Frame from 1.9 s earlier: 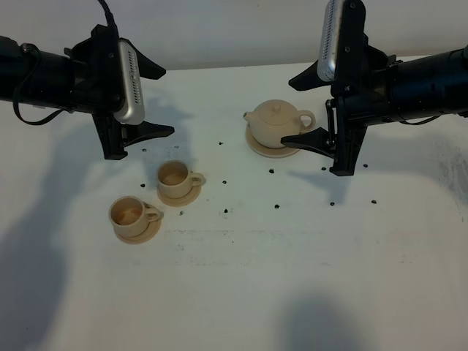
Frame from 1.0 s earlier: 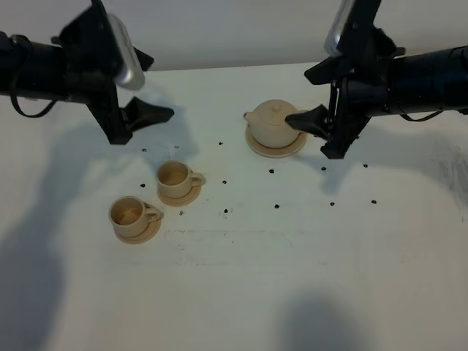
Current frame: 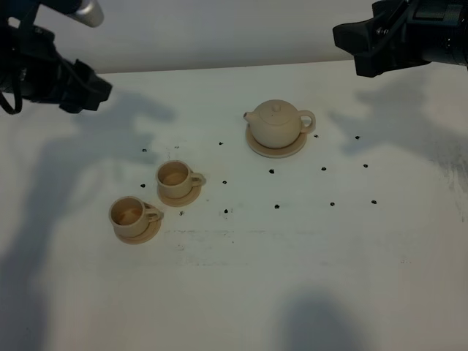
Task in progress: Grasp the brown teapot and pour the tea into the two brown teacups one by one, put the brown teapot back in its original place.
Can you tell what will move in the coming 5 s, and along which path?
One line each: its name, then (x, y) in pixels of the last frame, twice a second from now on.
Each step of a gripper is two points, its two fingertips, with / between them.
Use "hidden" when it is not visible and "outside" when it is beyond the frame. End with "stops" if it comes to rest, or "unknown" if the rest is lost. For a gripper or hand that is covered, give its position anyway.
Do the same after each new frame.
right gripper: (333, 31)/(373, 7) (330, 23)/(366, 5) (326, 14)/(359, 3) (322, 10)/(353, 2) (319, 24)/(349, 7) (315, 42)/(343, 17) (309, 68)/(332, 43) (310, 59)/(332, 35) (319, 59)/(337, 37) (342, 45)/(357, 25) (340, 49)/(355, 30)

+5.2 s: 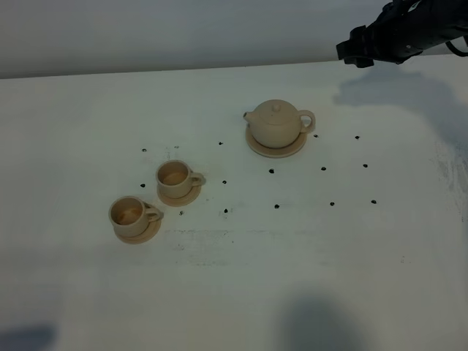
right gripper: (339, 51)/(353, 32) (321, 58)/(335, 39) (314, 76)/(327, 56) (311, 91)/(325, 75) (310, 106)/(326, 93) (310, 116)/(327, 103) (310, 124)/(327, 112) (315, 130)/(330, 118) (312, 135)/(328, 122) (310, 139)/(327, 126) (308, 145)/(327, 130)

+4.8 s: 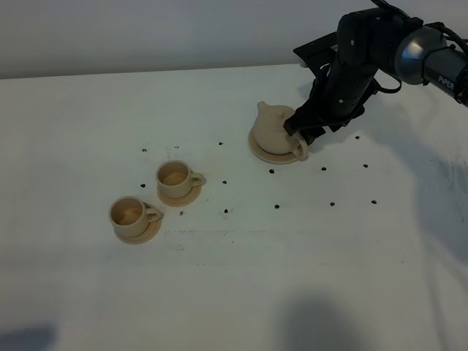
right gripper: (308, 143)/(326, 129) (307, 147)/(328, 132) (295, 151)/(320, 138) (294, 151)/(320, 138) (286, 130)/(316, 124) (268, 129)/(301, 126) (248, 150)/(282, 141) (251, 160)/(284, 151) (257, 158)/(290, 151) (273, 159)/(305, 154) (272, 156)/(304, 151)

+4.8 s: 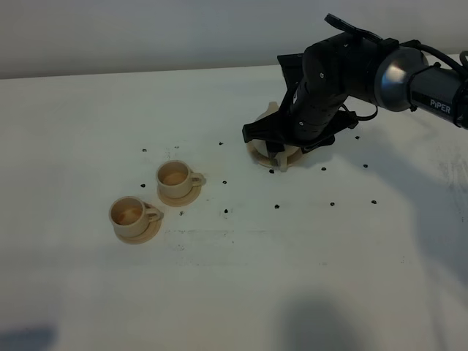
brown teapot: (277, 135) (277, 135) (277, 135) (277, 135) (277, 135) (278, 135) (278, 135) (278, 132) (270, 133) (247, 141) (224, 150)
right gripper: (271, 157)/(303, 152) (273, 154)/(306, 149) (273, 152)/(304, 147) (272, 155)/(303, 150) (275, 157)/(301, 153) (281, 157)/(294, 154) (283, 156)/(292, 154) (284, 153)/(293, 151) (279, 153)/(288, 151) (261, 161)/(269, 158) (242, 170)/(250, 166)

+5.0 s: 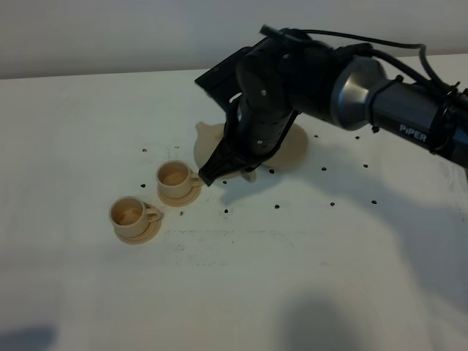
brown teapot: (222, 151) (220, 155) (218, 159) (214, 158) (210, 158) (207, 160) (206, 160) (206, 161) (206, 159) (207, 153) (208, 150)
right gripper: (241, 170)/(249, 167) (240, 171)/(248, 167) (239, 171)/(246, 167) (236, 170)/(243, 165) (233, 168)/(240, 163) (231, 168)/(238, 163) (232, 167)/(237, 162) (232, 166)/(237, 161) (234, 162)/(237, 155) (235, 153)/(237, 147) (236, 149)/(238, 142)

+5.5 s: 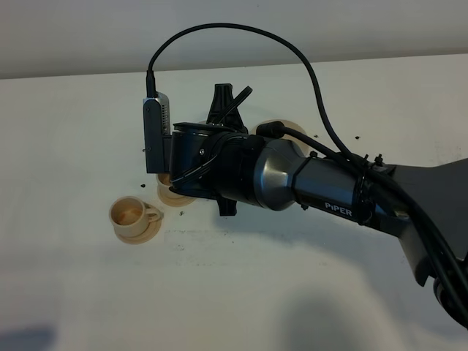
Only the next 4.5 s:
brown teapot: (208, 150) (207, 150) (212, 154) (210, 148) (209, 147) (209, 146) (208, 145) (208, 143) (207, 139) (207, 136)
right gripper: (236, 148)/(238, 141) (235, 147)/(236, 140) (239, 150)/(240, 143) (238, 142)/(237, 135) (237, 139)/(236, 133) (236, 137)/(235, 130) (236, 135)/(234, 128) (235, 132)/(233, 126) (233, 127)/(231, 121) (233, 124)/(230, 118)

